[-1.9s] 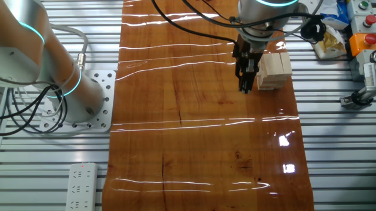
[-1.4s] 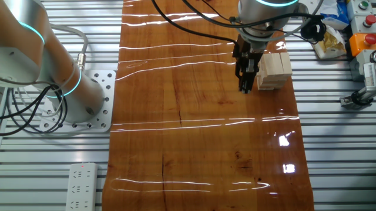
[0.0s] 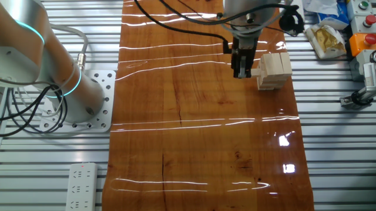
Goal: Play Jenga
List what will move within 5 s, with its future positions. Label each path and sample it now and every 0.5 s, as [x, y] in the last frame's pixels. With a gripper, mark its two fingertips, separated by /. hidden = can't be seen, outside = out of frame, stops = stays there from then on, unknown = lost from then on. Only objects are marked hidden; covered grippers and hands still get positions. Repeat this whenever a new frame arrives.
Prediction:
gripper: [239, 77]/[239, 81] [239, 79]/[239, 79] [243, 77]/[243, 77] [251, 71]/[251, 71] [257, 69]/[257, 69] [256, 69]/[256, 69] [255, 69]/[255, 69] [255, 70]/[255, 75] [254, 68]/[255, 74] [255, 67]/[256, 77] [259, 66]/[259, 76]

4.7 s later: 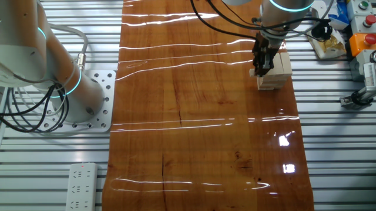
gripper: [256, 67]/[257, 77] [259, 67]/[260, 77] [258, 67]/[259, 77] [257, 68]/[258, 78] [257, 69]/[258, 79] [257, 71]/[257, 78] [257, 72]/[257, 77] [257, 74]/[257, 76] [257, 75]/[257, 75] [257, 72]/[257, 78] [256, 68]/[258, 82]

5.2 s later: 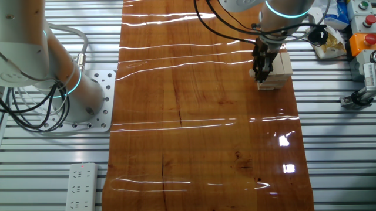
gripper: [256, 69]/[257, 84] [256, 69]/[257, 85] [256, 69]/[257, 84] [255, 68]/[256, 83] [252, 70]/[254, 85] [252, 71]/[254, 85] [252, 75]/[253, 82] stops

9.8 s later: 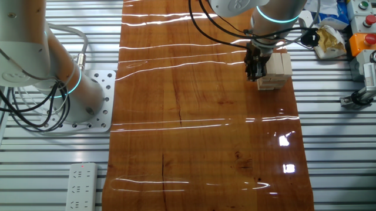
light wooden Jenga block: [258, 73] [257, 73] [255, 73] [254, 73] [253, 73] [250, 73] [247, 73] [244, 73] [240, 74] [237, 74] [236, 74]
gripper: [249, 77]/[250, 82] [248, 77]/[249, 82] [246, 77]/[247, 83] [245, 77]/[246, 83] [243, 77]/[244, 82] [242, 77]/[243, 82] [240, 77]/[241, 83] [236, 77]/[237, 83] [231, 78]/[232, 83] [226, 78]/[227, 83] [225, 78]/[226, 83]

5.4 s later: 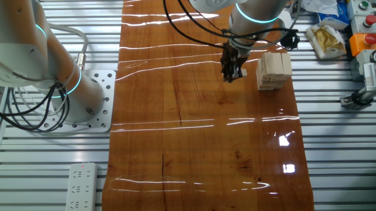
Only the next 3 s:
light wooden Jenga block: [234, 74] [233, 77] [231, 80] [230, 83] stops
gripper: [225, 77]/[226, 83] [225, 77]/[226, 83] [225, 75]/[226, 85] [225, 75]/[227, 85] [226, 76]/[226, 82] [231, 76]/[231, 76] [240, 75]/[240, 75]

